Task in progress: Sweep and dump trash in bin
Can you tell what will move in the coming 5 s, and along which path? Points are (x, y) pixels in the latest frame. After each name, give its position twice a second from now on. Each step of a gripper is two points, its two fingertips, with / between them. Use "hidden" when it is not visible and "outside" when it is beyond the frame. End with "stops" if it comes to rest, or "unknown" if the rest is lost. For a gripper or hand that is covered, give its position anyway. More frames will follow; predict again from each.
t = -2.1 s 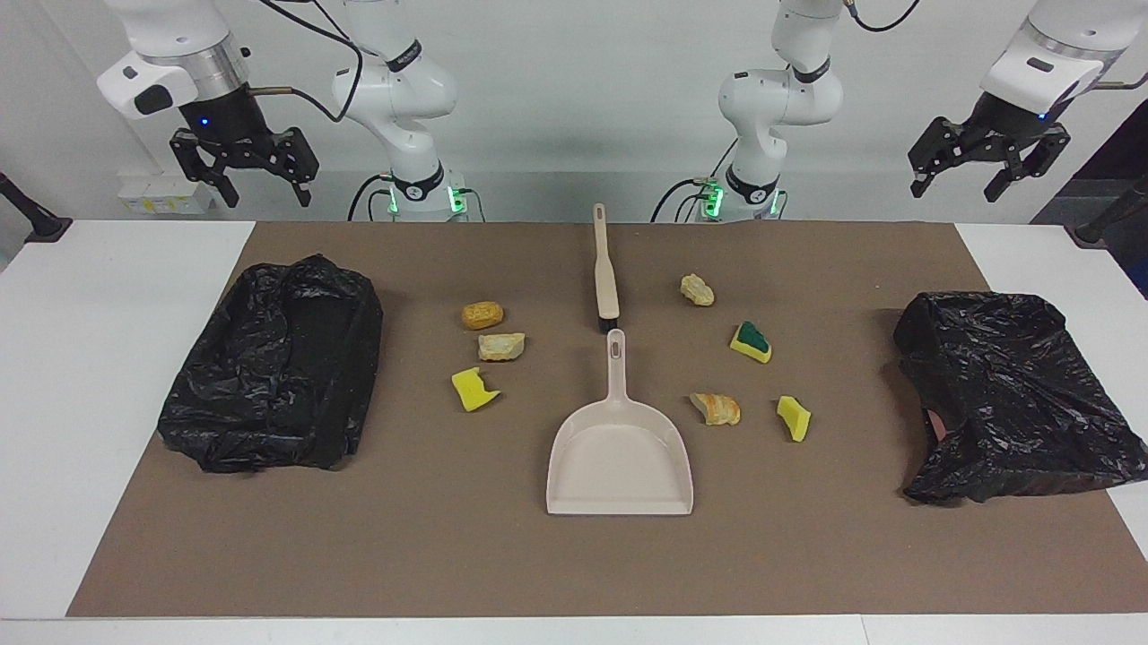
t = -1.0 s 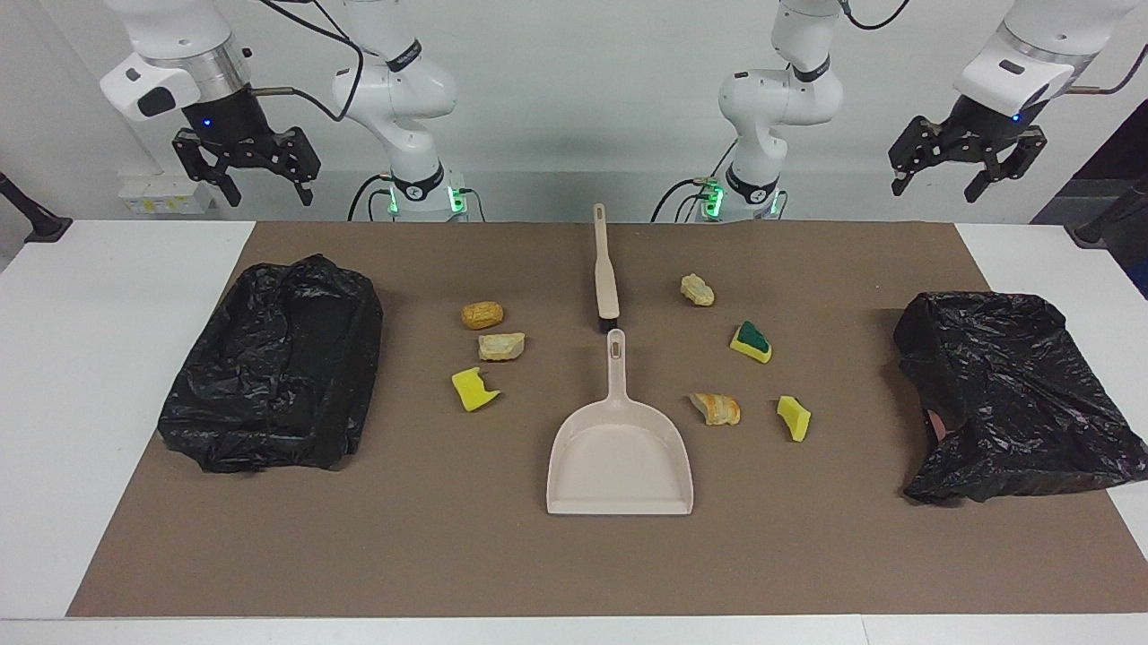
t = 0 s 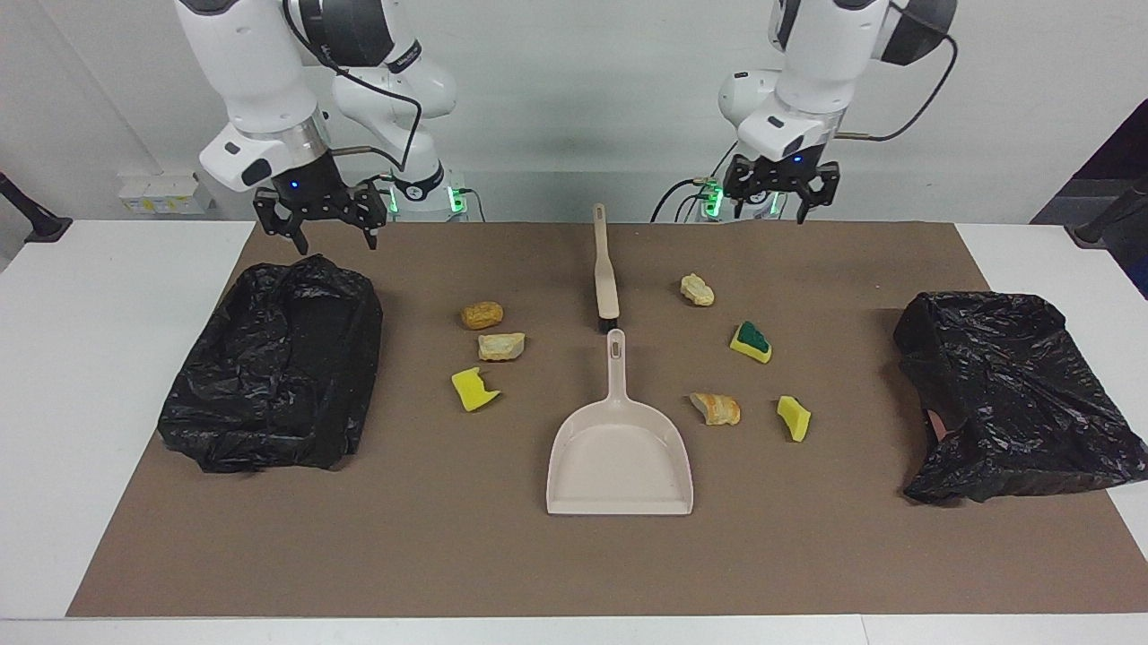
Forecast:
beige dustpan: (619, 450) (619, 450) (619, 450) (619, 450) (619, 450) (616, 450) (614, 426) (607, 384) (612, 363) stops
beige hand brush: (605, 274) (605, 274) (605, 274) hidden hidden (686, 285) (773, 322) (838, 376) (843, 404) (803, 401) (731, 375)
croissant piece: (716, 408) (716, 408) (716, 408) (716, 408) (716, 408) (716, 408) (716, 408) (716, 408) (716, 408) (716, 408) (677, 396)
yellow-green sponge piece: (793, 417) (793, 417) (793, 417) (793, 417) (793, 417) (793, 417) (793, 417) (793, 417) (791, 417) (777, 413) (704, 384)
robot's left gripper: (674, 228)/(726, 231) (604, 231)/(650, 235) (579, 243)/(620, 245) (590, 246)/(611, 247) (609, 241)/(621, 241) (675, 243)/(687, 244) (776, 286)/(790, 286) (836, 350)/(850, 351) (823, 359)/(837, 361) (776, 352)/(789, 355) (703, 318)/(715, 323)
robot's right gripper: (358, 293)/(418, 287) (466, 339)/(521, 337) (550, 354)/(602, 357) (589, 377)/(640, 378) (596, 382)/(633, 382) (599, 381)/(616, 380) (548, 362)/(564, 352) (538, 353)/(543, 338) (558, 346)/(561, 332) stops

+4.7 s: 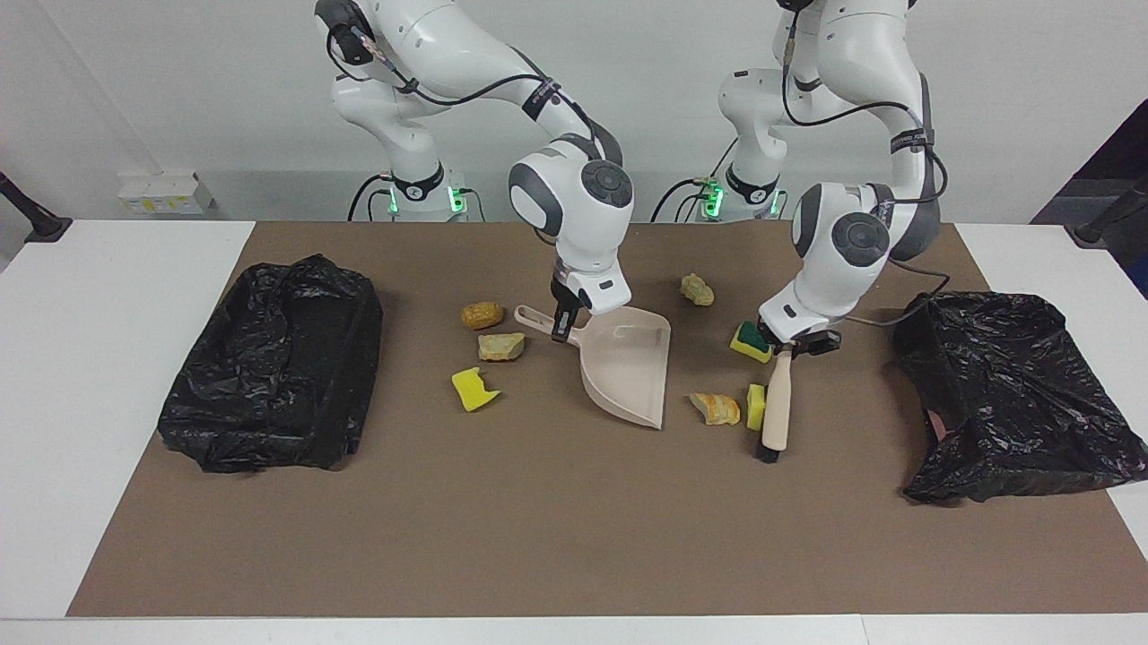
beige dustpan: (619, 358) (615, 360) (614, 358) (614, 352) (616, 334) (616, 320) (609, 319) (601, 319) stops
beige hand brush: (778, 396) (702, 362) (710, 336) (723, 318) (751, 322) (755, 322) (730, 319) (706, 314) (662, 298) (668, 283) (712, 274)
croissant piece: (716, 408) (653, 389) (631, 385) (616, 377) (620, 357) (620, 342) (614, 339) (604, 340) stops
yellow-green sponge piece: (755, 407) (672, 369) (638, 358) (614, 345) (616, 327) (615, 313) (608, 312) (599, 312) (592, 312) stops
green-yellow sponge piece: (750, 340) (750, 340) (750, 340) (749, 340) (745, 340) (727, 336) (703, 330) (678, 326) (632, 310) (605, 299) (605, 300)
robot's left gripper: (753, 340)/(766, 345) (674, 305)/(686, 310) (692, 273)/(705, 274) (765, 271)/(777, 268) (762, 292)/(774, 289) (717, 283)/(729, 282) (714, 284)/(726, 284) (699, 281)/(711, 281) (639, 255)/(651, 257) (653, 243)/(665, 243) (689, 233)/(700, 228)
robot's right gripper: (557, 340)/(561, 327) (549, 344)/(554, 331) (549, 344)/(553, 331) (553, 337)/(555, 324) (555, 315)/(557, 303) (553, 315)/(555, 303) (539, 308)/(541, 296) stops

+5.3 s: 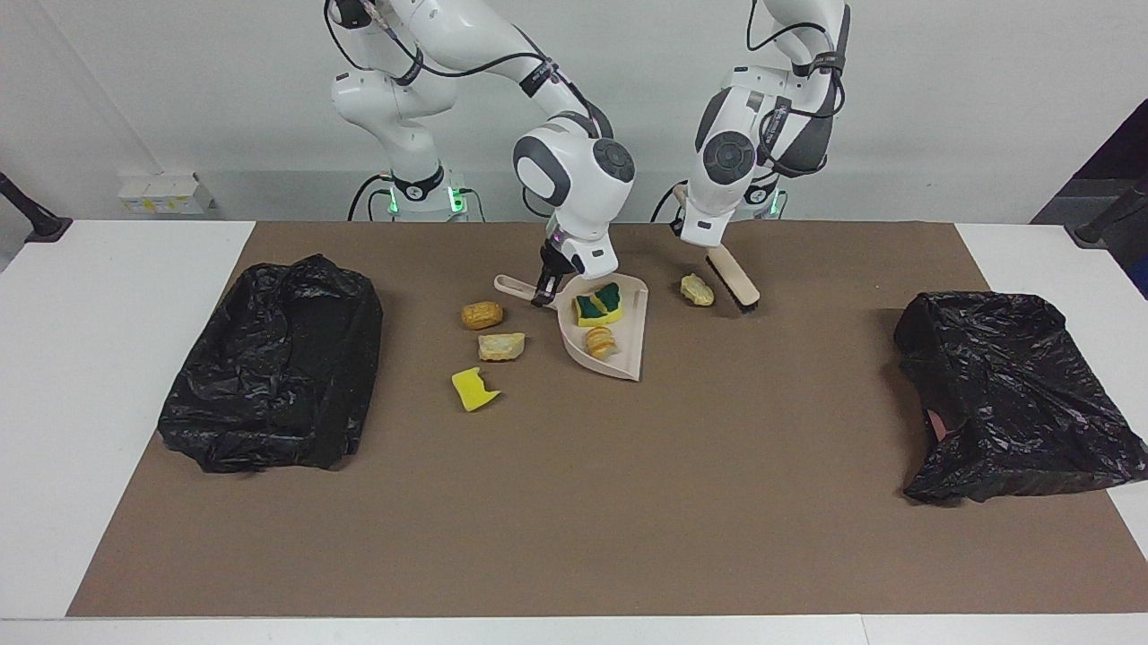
beige dustpan: (597, 321) (597, 321) (597, 321) (597, 321) (595, 321) (459, 296) (324, 299) (242, 317) (235, 312) (250, 299) (251, 294)
beige hand brush: (726, 267) (682, 283) (663, 288) (647, 286) (672, 291) (667, 271) (651, 257) (639, 253) stops
croissant piece: (601, 342) (601, 342) (600, 342) (599, 342) (596, 344) (457, 324) (320, 328) (245, 346) (265, 343) (293, 331) (322, 332)
yellow-green sponge piece: (590, 312) (592, 314) (588, 312) (581, 314) (578, 314) (445, 287) (311, 288) (230, 306) (232, 305) (254, 296) (270, 295)
green-yellow sponge piece: (606, 301) (610, 301) (608, 302) (605, 305) (602, 306) (477, 280) (346, 280) (262, 297) (256, 295) (273, 285) (286, 281)
small pale bread chunk: (696, 288) (660, 304) (644, 312) (622, 322) (622, 324) (493, 298) (364, 299) (286, 318) (284, 313) (310, 306) (337, 311)
robot's left gripper: (690, 232)/(700, 226) (656, 253)/(666, 250) (625, 253)/(637, 255) (649, 249)/(662, 251) (670, 252)/(682, 253) (659, 231)/(672, 232) (632, 223)/(644, 223) (628, 224)/(639, 223) (624, 225)/(640, 224) (608, 231)/(650, 230) (709, 267)/(759, 270)
robot's right gripper: (537, 306)/(541, 294) (537, 306)/(540, 295) (537, 306)/(540, 295) (537, 306)/(540, 295) (517, 299)/(523, 288) (385, 266)/(394, 253) (203, 266)/(217, 253) (148, 292)/(158, 278) (151, 292)/(154, 277) (190, 278)/(190, 263) (171, 272)/(170, 256)

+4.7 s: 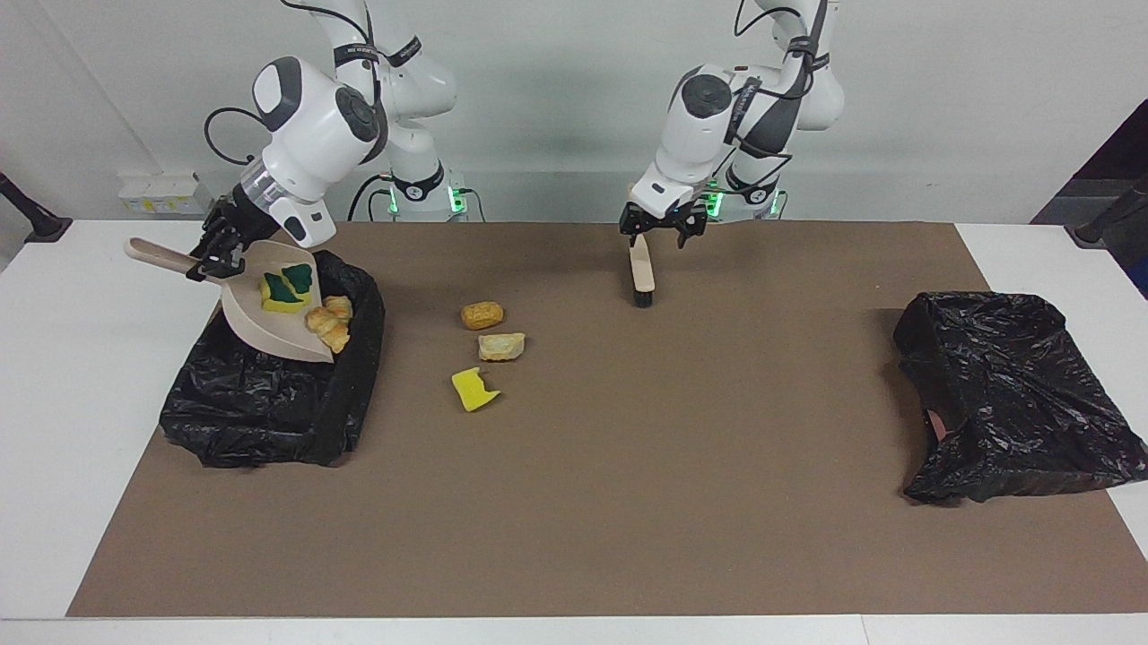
beige dustpan: (266, 296) (242, 293) (234, 291) (239, 287) (271, 274) (350, 257) (262, 277) (205, 302) (219, 292) (304, 273) (372, 286)
yellow-green sponge piece: (280, 294) (264, 295) (261, 294) (270, 290) (310, 281) (397, 271) (325, 288) (279, 314) hidden (282, 322) (282, 322)
robot's left gripper: (634, 245)/(678, 246) (750, 275)/(804, 279) (841, 237)/(905, 244) (869, 231)/(936, 237) (880, 229)/(948, 234) stops
robot's right gripper: (193, 278)/(193, 263) (167, 270)/(165, 254) (176, 265)/(173, 249) (172, 252)/(170, 236) (217, 222)/(224, 209) (282, 227)/(292, 215) (150, 254)/(158, 239) (129, 294)/(124, 277) (125, 277)/(122, 261) (207, 242)/(215, 228) (380, 253)/(395, 244)

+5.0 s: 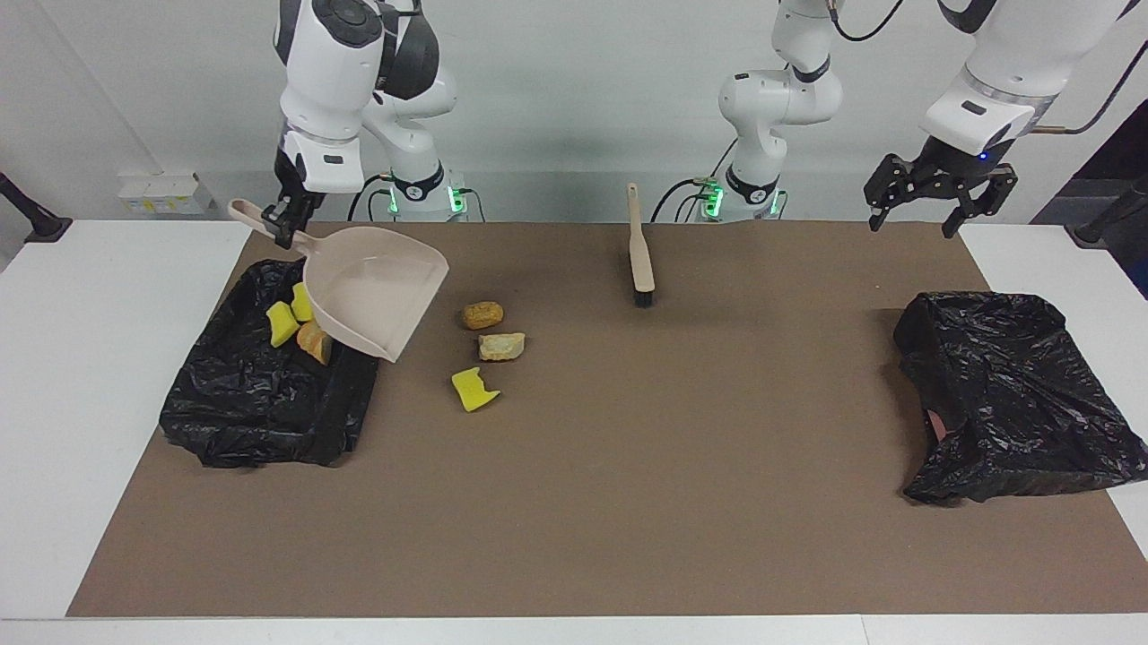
beige dustpan: (364, 283) (566, 361) (627, 402) (658, 432) (668, 444) (669, 446) (669, 446) (669, 446) (669, 446) (669, 445) (660, 430)
robot's left gripper: (877, 227)/(945, 232) (877, 227)/(945, 232) (877, 227)/(945, 232) (877, 227)/(945, 232) (877, 227)/(945, 232) (857, 237)/(924, 244) (766, 305)/(825, 309) (682, 344)/(736, 345) (633, 364)/(682, 363) (641, 364)/(669, 364) (660, 361)/(676, 363)
robot's right gripper: (373, 252)/(388, 243) (536, 290)/(553, 288) (631, 344)/(648, 344) (646, 369)/(662, 368) (637, 371)/(675, 366) (630, 295)/(681, 287) (617, 227)/(661, 218) (618, 219)/(657, 209) (618, 222)/(656, 212) (624, 225)/(647, 219) (625, 223)/(636, 221)

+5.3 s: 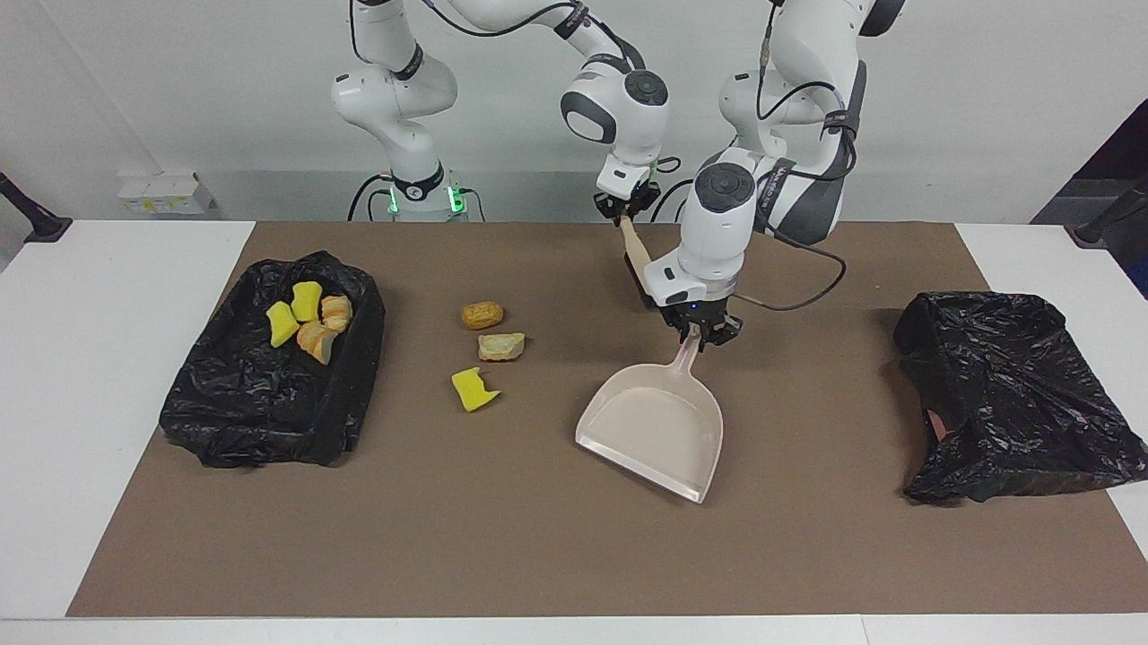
beige dustpan: (655, 421) (635, 384) (631, 369) (610, 337) (604, 331) (606, 334) (610, 339) (612, 340) (612, 336) (615, 332) (622, 338)
beige hand brush: (637, 253) (568, 253) (519, 268) (471, 317) (508, 326) (560, 311) (565, 297) (536, 288) (514, 285) (535, 292) (549, 290)
golden-brown bread roll: (481, 315) (481, 315) (481, 315) (482, 315) (512, 306) (524, 304) (524, 305) (524, 305) (537, 308) (560, 313) (589, 318)
pale rectangular bread piece: (500, 346) (500, 346) (500, 346) (502, 346) (546, 342) (601, 340) (623, 342) (624, 342) (624, 340) (626, 338) (634, 343)
notched yellow sponge piece: (474, 389) (474, 389) (474, 389) (461, 383) (517, 379) (563, 382) (574, 385) stops
robot's left gripper: (685, 342)/(701, 349) (704, 337)/(713, 350) (693, 321)/(698, 334) (679, 309)/(682, 321) (674, 308)/(678, 320) (676, 308)/(680, 320) (684, 311)/(689, 324) (684, 311)/(689, 324) (685, 311)/(688, 324) (686, 312)/(689, 324) (698, 317)/(703, 330)
robot's right gripper: (616, 225)/(628, 223) (544, 214)/(556, 212) (443, 263)/(457, 261) (441, 278)/(454, 278) (494, 291)/(507, 289) (564, 271)/(577, 268) (510, 249)/(524, 246) (473, 231)/(485, 231) (517, 251)/(529, 251) (570, 251)/(582, 249) (530, 263)/(542, 260)

